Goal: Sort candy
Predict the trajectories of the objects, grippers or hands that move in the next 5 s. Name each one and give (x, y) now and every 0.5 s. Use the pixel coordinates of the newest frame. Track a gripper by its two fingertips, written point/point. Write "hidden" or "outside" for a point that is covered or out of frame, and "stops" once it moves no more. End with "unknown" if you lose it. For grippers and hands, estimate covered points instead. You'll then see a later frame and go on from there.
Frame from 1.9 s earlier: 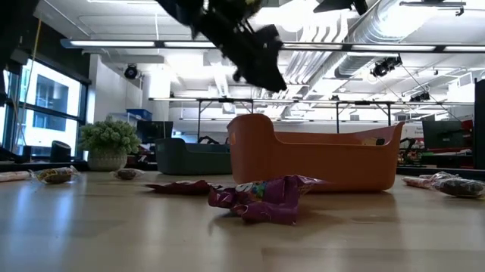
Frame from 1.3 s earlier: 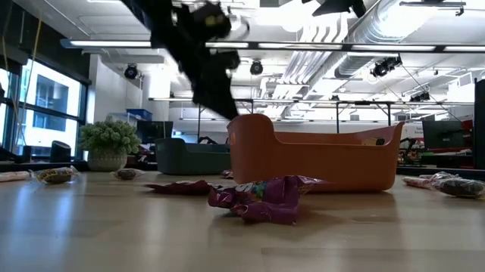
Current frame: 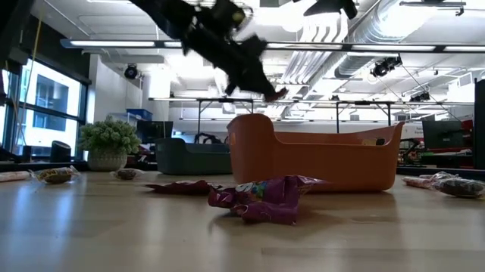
flat maroon candy packet: (185, 187) (185, 187) (185, 187) (185, 187) (188, 186) (171, 185) (158, 185) (159, 184) (161, 182) (164, 181) (191, 106)
robot's left gripper: (276, 95)/(276, 94) (286, 105)/(294, 99) (223, 99)/(221, 88) (191, 159)/(176, 158) (183, 195)/(174, 196) (151, 160)/(151, 160) (154, 110)/(154, 110) (159, 53)/(159, 53) (163, 49)/(163, 49) outside outside
robot's right gripper: (293, 3)/(303, 16) (293, 1)/(302, 15) (296, 9)/(305, 21) (296, 9)/(305, 22) (296, 10)/(306, 23) (296, 10)/(306, 23) (227, 24)/(232, 46) (180, 85)/(184, 101) (129, 135)/(142, 139) (175, 191)/(183, 184) (193, 127)/(193, 127)

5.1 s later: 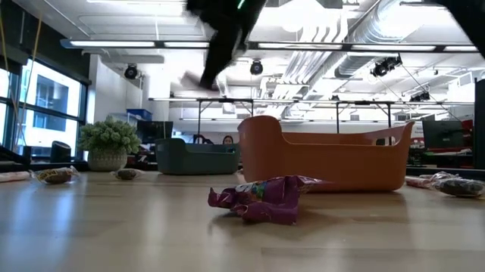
flat maroon candy packet: (199, 82) (308, 92) hidden hidden hidden hidden hidden hidden hidden hidden hidden
crumpled purple candy packet: (263, 199) (263, 199) (263, 199) (263, 199) (263, 199) (278, 193) (287, 99) hidden hidden hidden hidden
orange plastic bin: (324, 157) (324, 157) (324, 157) (324, 157) (324, 157) (324, 157) (312, 158) (304, 159) (304, 159) (290, 158) (255, 155)
robot's left gripper: outside outside outside outside (189, 7)/outside (190, 7)/outside outside outside (193, 22)/(200, 3) (204, 42)/(211, 23) (195, 39)/(204, 25)
robot's right gripper: (209, 89)/(209, 89) (310, 94)/(310, 94) (306, 93)/(315, 101) outside/(290, 30) (327, 89)/(284, 105) (317, 218)/(279, 202) (279, 75)/(278, 74) (330, 87)/(332, 87) (316, 103)/(325, 108) (382, 109)/(382, 109) (363, 144)/(363, 144)

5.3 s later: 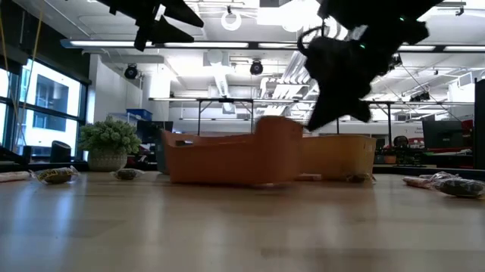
dark candy in clear wrapper: (441, 179) (441, 179) (441, 179) (441, 179) (429, 178) (402, 141) (321, 105) hidden hidden hidden hidden
robot's right gripper: (309, 130)/(309, 130) (395, 122)/(394, 123) (454, 174)/(476, 168) (434, 181)/(457, 180) (420, 180)/(422, 175) (418, 170)/(419, 169) (260, 31)/(262, 37) (233, 49)/(243, 63) (323, 118)/(327, 118) (354, 172)/(367, 168) (351, 183)/(363, 180)

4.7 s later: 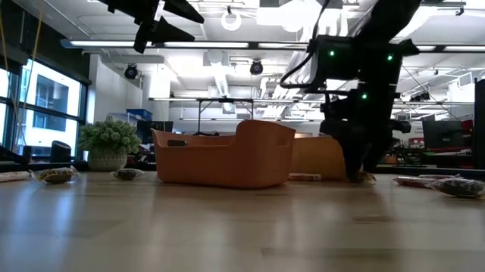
dark candy in clear wrapper: (358, 178) (345, 154) (257, 43) hidden hidden hidden hidden hidden hidden hidden hidden
dark candy in clear wrapper: (459, 187) (459, 187) (459, 187) (459, 187) (459, 187) (449, 183) (380, 137) (274, 87) (249, 108) hidden hidden
dark candy in yellow-printed wrapper: (55, 175) (55, 175) (55, 175) (55, 175) (55, 175) (55, 175) (55, 175) (55, 175) (59, 174) (68, 171) (156, 80)
robot's left gripper: (196, 39)/(204, 22) (196, 39)/(204, 22) (196, 39)/(204, 22) (196, 39)/(204, 22) (197, 39)/(205, 20) (198, 37)/(206, 18) (128, 90)/(134, 73) (36, 156)/(47, 151) (42, 168)/(52, 164) (52, 188)/(61, 187) (152, 76)/(152, 76)
robot's right gripper: (351, 177)/(366, 174) (361, 181)/(363, 181) (253, 46)/(255, 49) (248, 51)/(261, 72) (448, 130)/(453, 136) (456, 193)/(475, 196) (389, 154)/(390, 154) (266, 74)/(266, 75) (241, 83)/(250, 95) (239, 81)/(250, 96) (242, 25)/(249, 43)

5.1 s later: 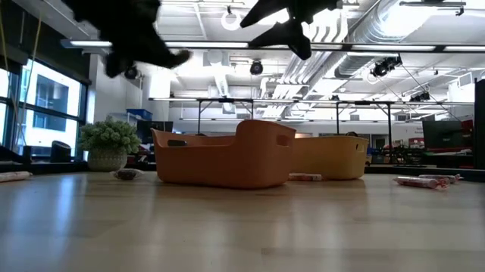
orange plastic bin: (225, 156) (225, 156) (225, 156) (225, 156) (225, 156) (225, 156) (225, 156) (225, 156) (214, 155) (192, 152) (183, 151)
dark candy in clear wrapper: (127, 174) (127, 174) (127, 174) (134, 152) (153, 99) (167, 71) hidden hidden hidden hidden hidden
robot's left gripper: (174, 69)/(174, 68) (192, 119)/(200, 110) (122, 138)/(131, 135) (122, 184)/(128, 185) (122, 140)/(124, 138) (184, 94)/(187, 85) (213, 80)/(224, 75) (225, 118)/(225, 118) (198, 45)/(198, 45) (143, 18)/(143, 18) (149, 51)/(149, 51)
robot's right gripper: (243, 27)/(250, 45) (244, 31)/(251, 49) (245, 39)/(253, 54) (248, 34)/(256, 50) (345, 61)/(356, 71) (322, 82)/(333, 93) (314, 74)/(325, 85) (310, 90)/(314, 93) (295, 153)/(295, 153) (252, 114)/(252, 114) (278, 106)/(278, 106)

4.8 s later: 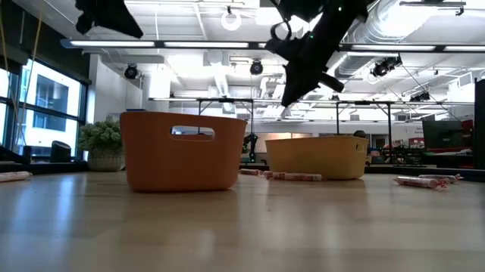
yellow plastic bin: (318, 158) (318, 158) (318, 158) (318, 158) (318, 158) (318, 158) (318, 158) (318, 158) (318, 158) (331, 158) (352, 158)
pink candy roll: (13, 176) (13, 176) (13, 176) (13, 176) (17, 176) (79, 127) hidden hidden hidden hidden hidden
robot's left gripper: (143, 36)/(143, 36) (127, 77)/(127, 77) (49, 144)/(52, 143) (6, 164)/(18, 165) (7, 182)/(24, 184) (73, 160)/(76, 159) (177, 85)/(179, 84) (199, 129)/(208, 126) (219, 86)/(228, 75) (200, 29)/(206, 13) (187, 36)/(195, 21)
robot's right gripper: (284, 106)/(284, 106) (283, 108)/(283, 108) (282, 107)/(282, 107) (281, 106)/(281, 106) (281, 107)/(281, 107) (281, 99)/(281, 99) (288, 52)/(288, 52) (286, 37)/(286, 37) (276, 69)/(282, 75) (290, 150)/(290, 150) (343, 153)/(343, 153)

